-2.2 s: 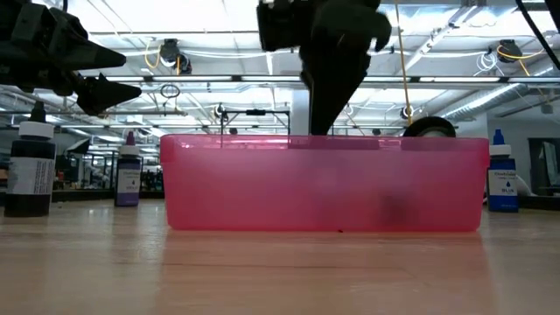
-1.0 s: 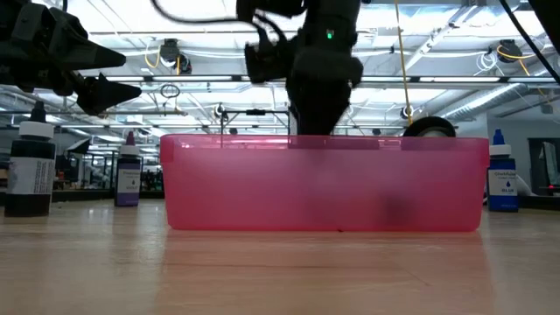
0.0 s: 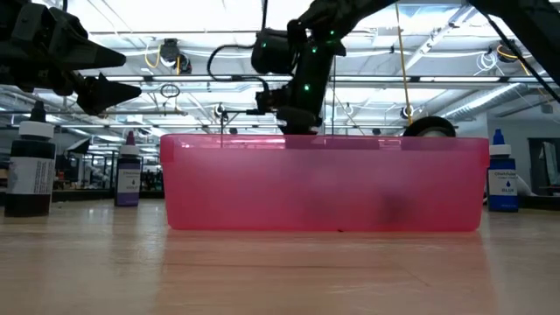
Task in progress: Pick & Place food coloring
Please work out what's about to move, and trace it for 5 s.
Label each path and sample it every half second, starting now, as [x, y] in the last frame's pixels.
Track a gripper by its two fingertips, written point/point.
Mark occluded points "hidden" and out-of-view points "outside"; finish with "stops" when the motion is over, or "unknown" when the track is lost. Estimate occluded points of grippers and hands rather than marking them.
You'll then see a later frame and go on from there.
robot's right gripper: [296, 161]/[299, 159] [299, 179]/[302, 177] [304, 194]/[307, 192] [300, 195]/[303, 193] [301, 195]/[304, 193] [302, 194]/[302, 194] [292, 154]/[293, 154] [321, 117]/[321, 119] [339, 159]/[338, 159] [339, 171]/[338, 171] [336, 173]/[335, 173]

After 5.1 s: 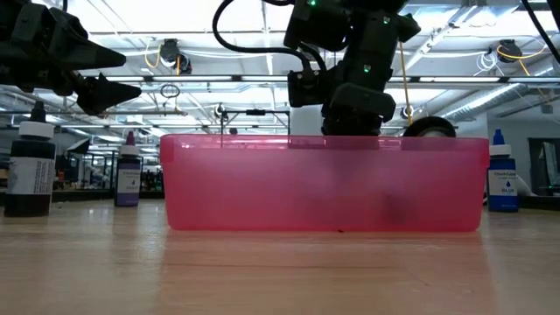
blue food coloring bottle: [501, 173] [501, 173] [501, 173] [501, 173] [501, 173] [501, 173] [501, 173] [501, 173] [501, 173] [485, 162] [402, 80]
robot's right gripper: [336, 173]/[335, 173] [333, 165]/[332, 166] [324, 76]/[325, 83] [372, 50]/[369, 58] [407, 53]/[405, 61] [447, 78]/[448, 81] [496, 105]/[498, 105] [496, 137]/[503, 135] [496, 165]/[504, 163] [484, 162]/[486, 162] [375, 30]/[374, 41]

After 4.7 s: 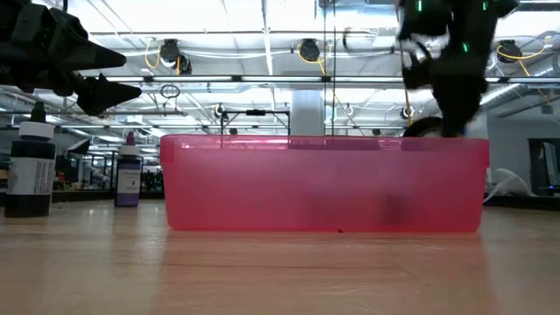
blue food coloring bottle: [453, 138] [368, 41] hidden hidden hidden hidden hidden hidden [364, 168] stops
robot's right gripper: [444, 131]/[446, 134] [367, 32]/[363, 41] [377, 130]/[371, 131] [377, 157]/[370, 157] [381, 164]/[375, 163] [383, 103]/[381, 116] outside/[536, 37] outside outside/[537, 64] outside/[548, 20] outside

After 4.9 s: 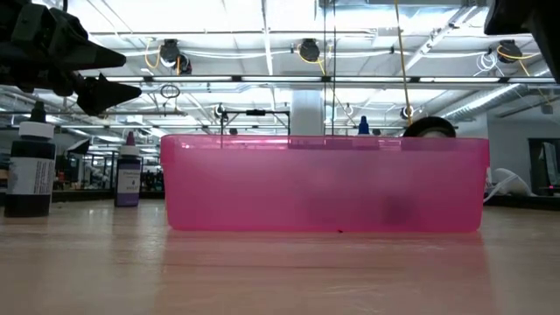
green food coloring bottle: hidden hidden hidden [557, 134] [514, 79] [439, 35] [415, 81] [433, 121] [438, 134] [444, 148] [449, 157]
robot's right gripper: outside outside outside outside outside [424, 11]/[414, 29] [421, 81]/[413, 91] [438, 116]/[429, 124] [442, 133]/[432, 142] [450, 126]/[435, 144] outside/[448, 37]

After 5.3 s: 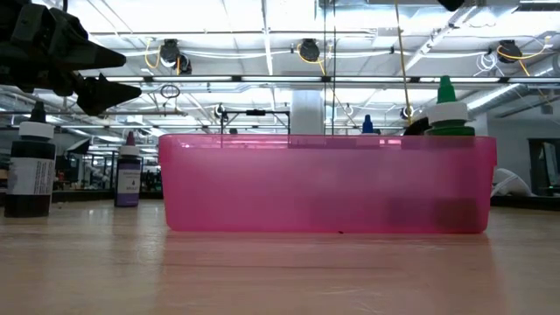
robot's left gripper: [145, 92]/[130, 61] [145, 92]/[130, 62] [145, 92]/[130, 62] [145, 92]/[130, 61] [145, 89]/[131, 57] [146, 79]/[133, 45] [141, 102]/[145, 82] [129, 95]/[150, 77] [124, 107]/[142, 103] [123, 150]/[132, 148] [122, 165]/[131, 167]
robot's right gripper: outside [458, 28]/[435, 56] outside/[472, 13] [507, 13]/[467, 41] stops

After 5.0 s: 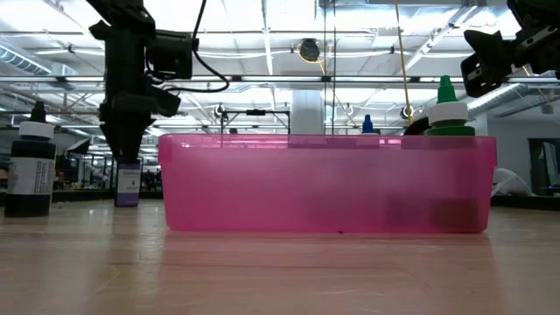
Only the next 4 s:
robot's left gripper: [122, 166]/[131, 168] [133, 167]/[140, 171] [171, 154]/[180, 158] [175, 187]/[181, 193] stops

